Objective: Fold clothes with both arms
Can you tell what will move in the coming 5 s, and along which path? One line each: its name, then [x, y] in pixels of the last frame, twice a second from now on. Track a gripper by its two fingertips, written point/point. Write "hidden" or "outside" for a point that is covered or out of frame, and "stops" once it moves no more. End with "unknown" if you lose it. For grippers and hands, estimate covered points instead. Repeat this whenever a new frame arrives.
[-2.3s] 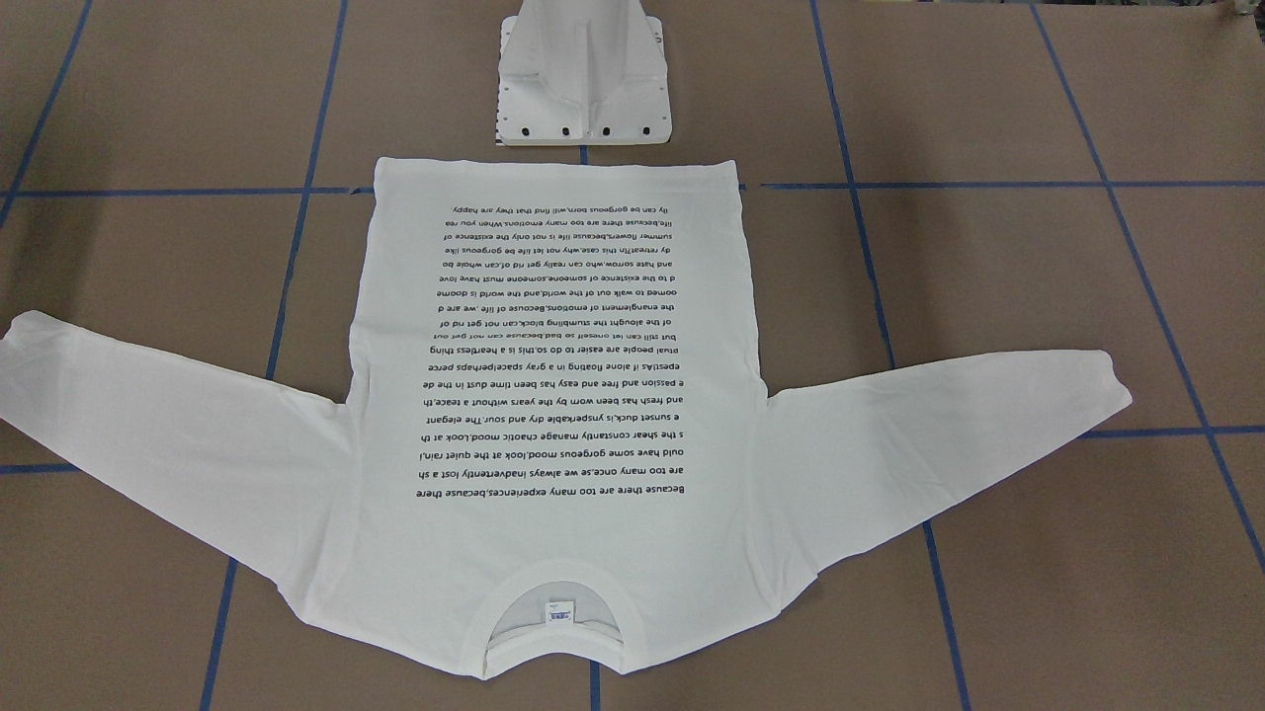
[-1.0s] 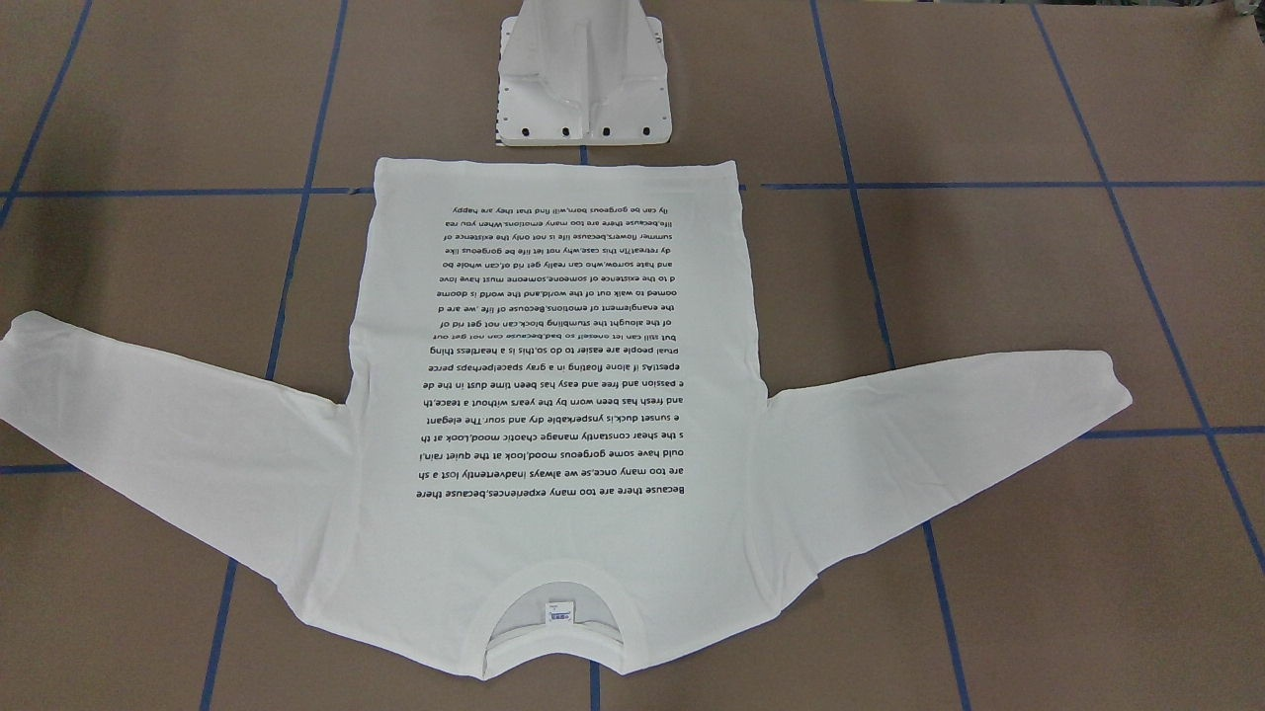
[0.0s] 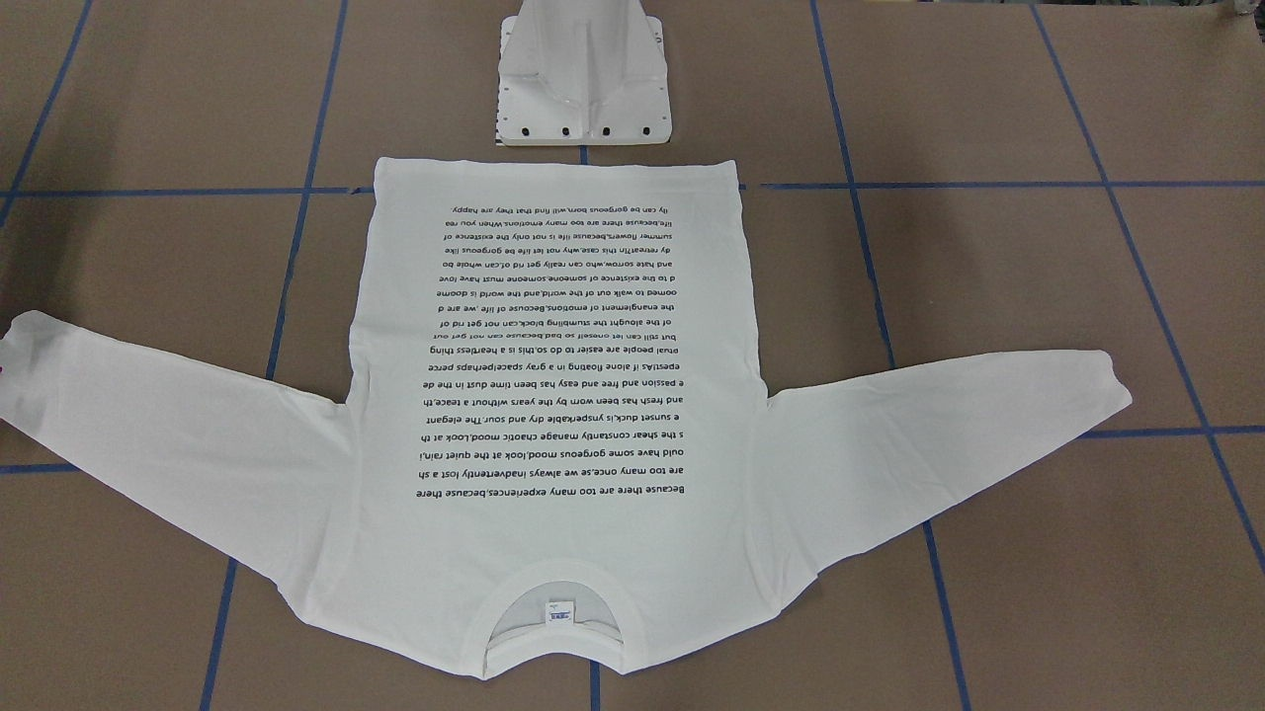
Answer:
robot's right gripper: outside [9, 368]/outside [16, 368]/outside [14, 370]/outside [1, 375]/outside [14, 371]/outside [15, 368]/outside [14, 370]/outside outside outside [7, 369]/[5, 369]

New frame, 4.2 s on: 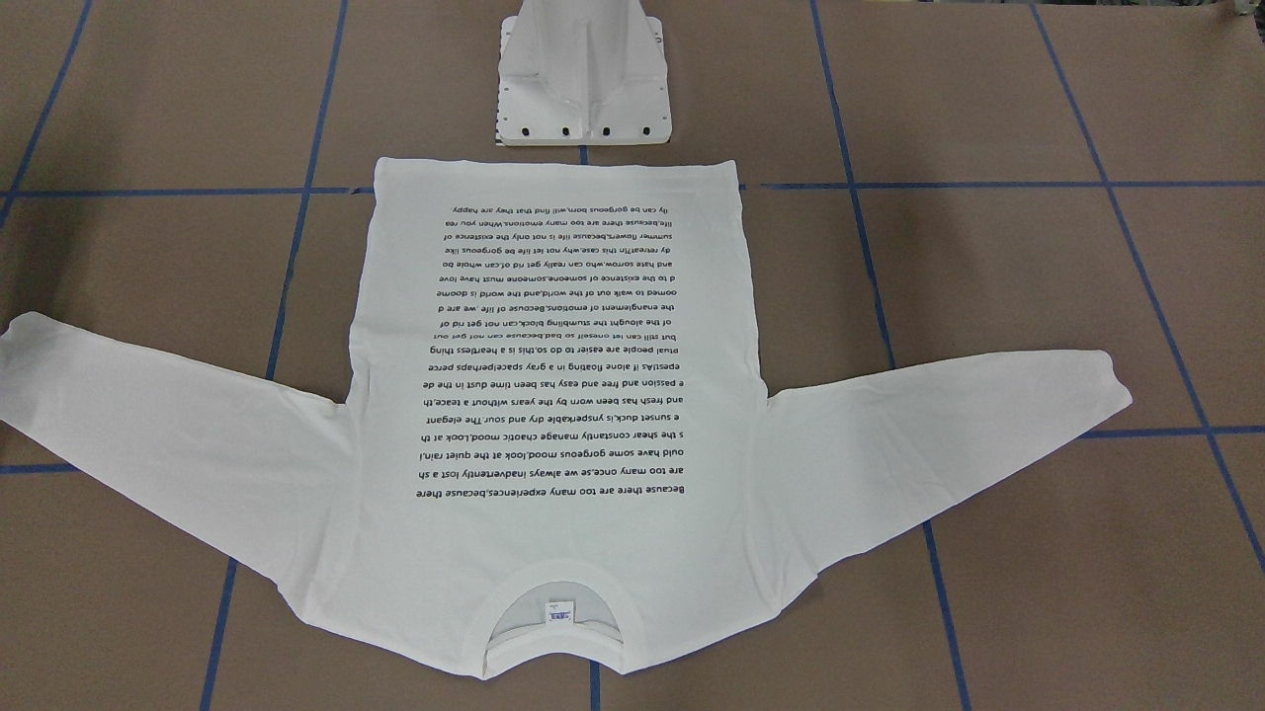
white long-sleeve shirt with black text: [561, 421] [568, 421] [574, 422] [584, 423] [597, 423] [610, 423] stops
robot's left gripper: outside outside outside outside outside outside outside outside outside outside outside/[1231, 353]
robot's right gripper: outside outside [53, 367]/[51, 367] [228, 380]/[226, 381] [498, 380]/[496, 381] [680, 352]/[677, 353] [696, 402]/[694, 403] [752, 422]/[748, 423] [798, 402]/[735, 419] [723, 408]/[641, 421] [539, 381]/[452, 389]

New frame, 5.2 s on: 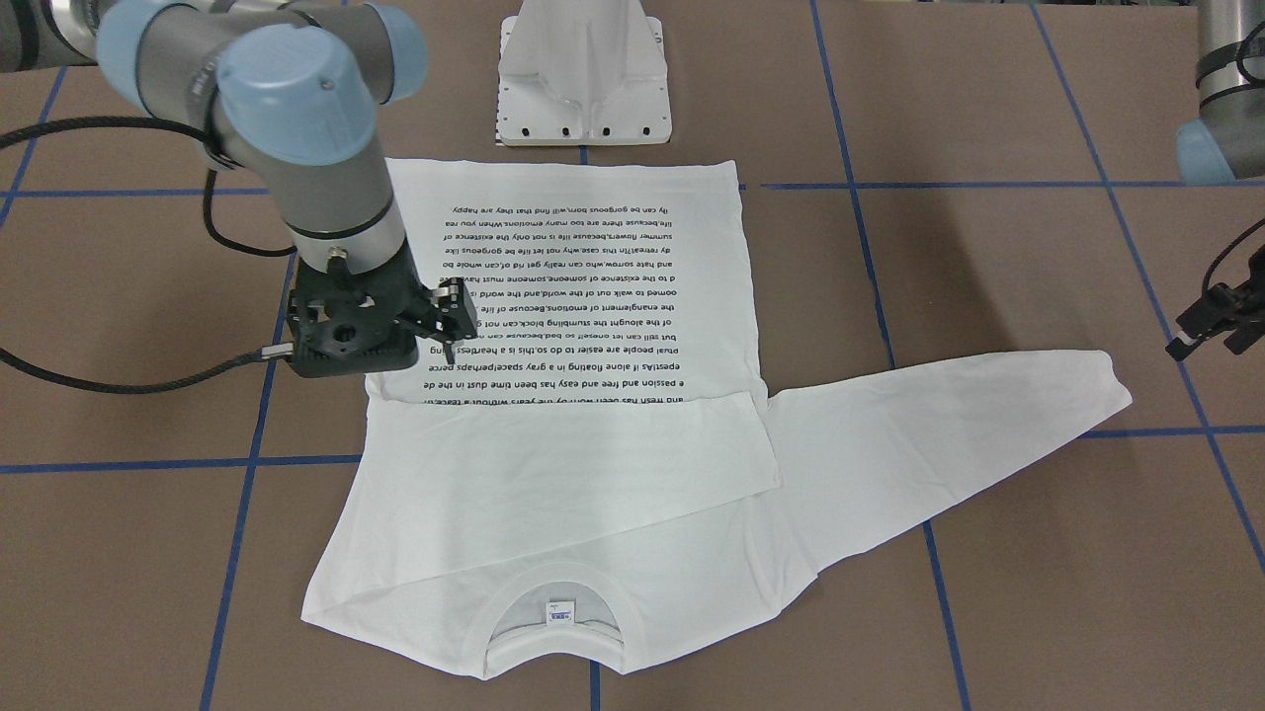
white long-sleeve shirt with black text: [613, 423] [613, 423] [613, 423] [613, 423] [613, 423] [613, 423] [612, 423] [609, 423] [595, 423] [582, 422] [568, 419]
robot's left gripper: [1231, 350]/[1176, 355] [1162, 360]/[1111, 371] [1128, 364]/[1080, 376] [1123, 368]/[1080, 378] [1107, 375]/[1087, 379] [1101, 376]/[1089, 379] [1091, 378]/[1090, 378] [1064, 390]/[1064, 390] [955, 435]/[954, 435] [723, 422]/[722, 422] [491, 385]/[489, 386]
robot's right gripper: [453, 359]/[362, 367] [340, 319]/[246, 331] [332, 311]/[237, 325] [332, 311]/[238, 324] [334, 310]/[239, 324] [333, 311]/[238, 324] [328, 312]/[233, 326] [268, 308]/[171, 322] [205, 298]/[107, 310] [160, 295]/[67, 305] [133, 288]/[43, 295]

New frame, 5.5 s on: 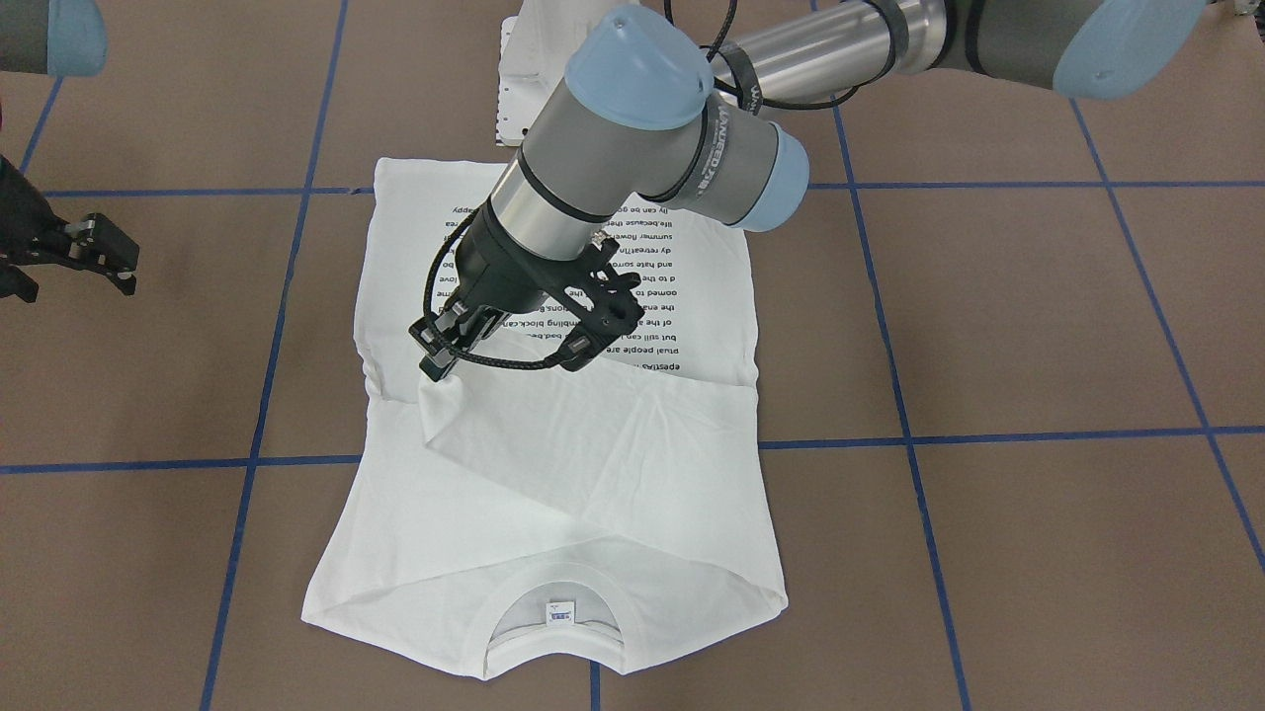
robot's left gripper: [436, 370]/[435, 371] [439, 381]/[438, 382] [432, 367]/[417, 374] [498, 352]/[438, 374] [624, 315]/[561, 317] [718, 272]/[653, 257] [760, 261]/[697, 249] [755, 238]/[693, 226] [754, 227]/[691, 214] stops
robot's right gripper: [130, 288]/[39, 295] [131, 290]/[40, 297] [136, 295]/[44, 302] [147, 300]/[56, 307] [206, 294]/[125, 298] [265, 259]/[192, 261] [353, 215]/[287, 215] [413, 189]/[352, 187] [441, 192]/[382, 188] [419, 194]/[360, 188] [414, 188]/[357, 180]

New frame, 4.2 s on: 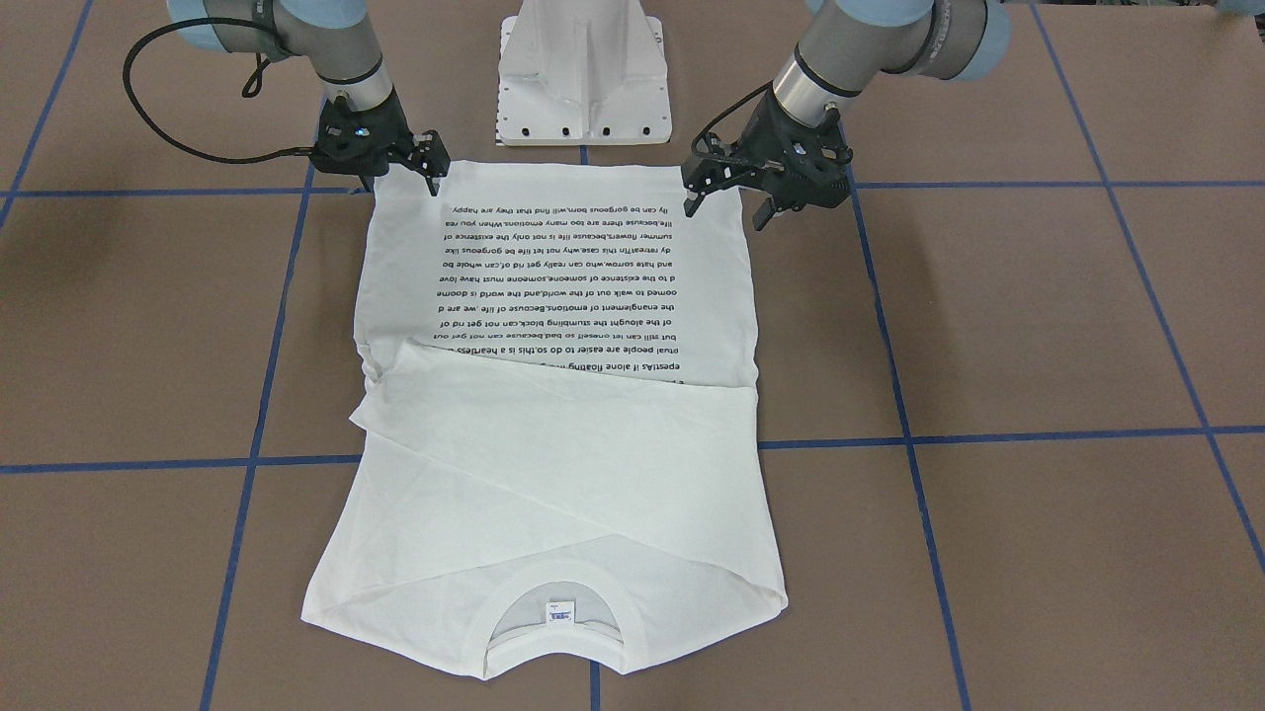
robot's left gripper: [753, 227]/[690, 213] [750, 226]/[687, 212] [753, 227]/[690, 213] [752, 226]/[689, 211] [752, 226]/[689, 211] [753, 227]/[690, 212] [755, 228]/[691, 214] [763, 227]/[702, 216] [740, 205]/[683, 203] [717, 185]/[662, 184] [734, 182]/[680, 184]
robot's right gripper: [433, 193]/[374, 188] [414, 192]/[356, 185] [415, 184]/[360, 176] [413, 179]/[367, 173] [410, 179]/[370, 174] [402, 179]/[380, 176] [399, 169]/[396, 168] [406, 169]/[404, 168] [412, 166]/[410, 166] [418, 168]/[416, 167] [424, 167]/[422, 167]

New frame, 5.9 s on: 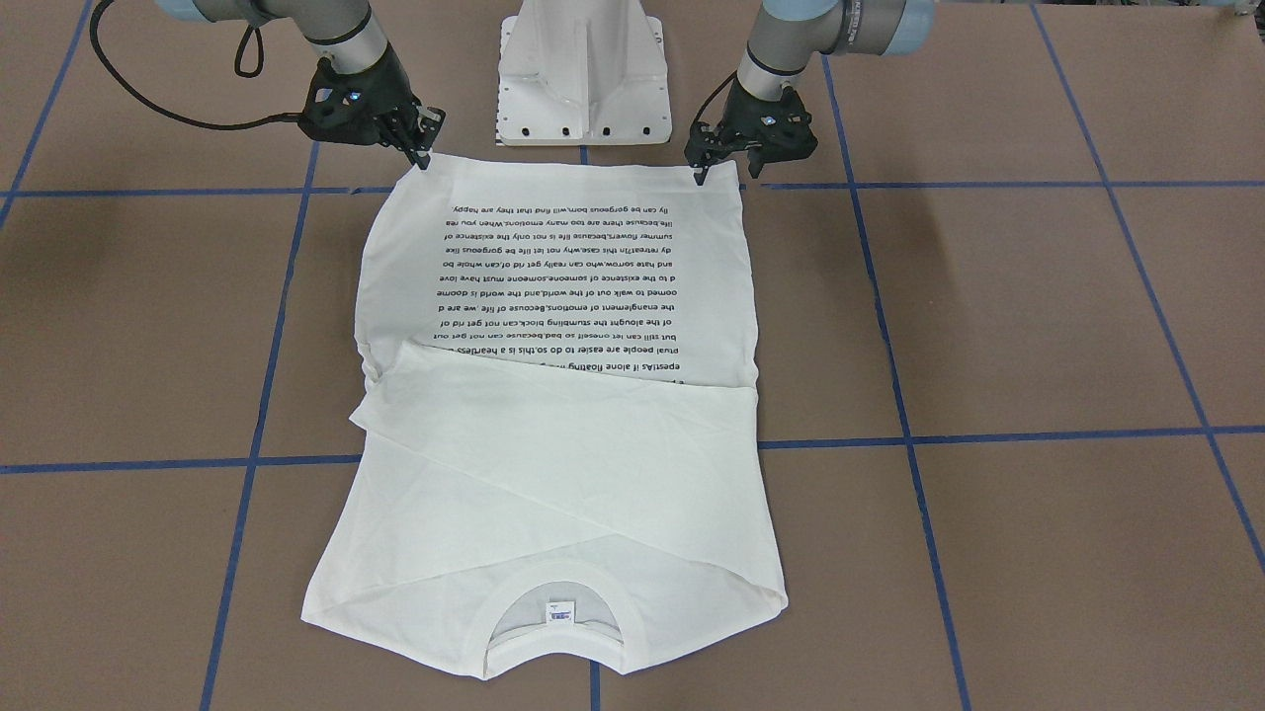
white long-sleeve shirt with black text: [555, 417] [555, 417] [555, 417] [555, 417] [560, 402] [566, 382] [573, 356] [580, 310] [587, 299] [593, 352] [597, 383]
robot's left gripper: [750, 177]/[699, 183] [743, 176]/[699, 181] [736, 179]/[704, 183] [730, 178]/[707, 181] [717, 179]/[715, 179] [724, 145]/[721, 145] [736, 81]/[733, 81] [731, 12]/[729, 11] [745, 64]/[743, 64] [807, 195]/[804, 196] [810, 290]/[808, 291]
robot's right gripper: [425, 166]/[423, 166] [424, 167]/[421, 167] [421, 170]/[419, 169] [420, 171]/[417, 171] [419, 172]/[416, 172] [418, 159]/[416, 159] [414, 86]/[412, 86] [401, 12]/[399, 12] [391, 93]/[389, 93] [377, 216]/[375, 216] [382, 321]/[379, 321]

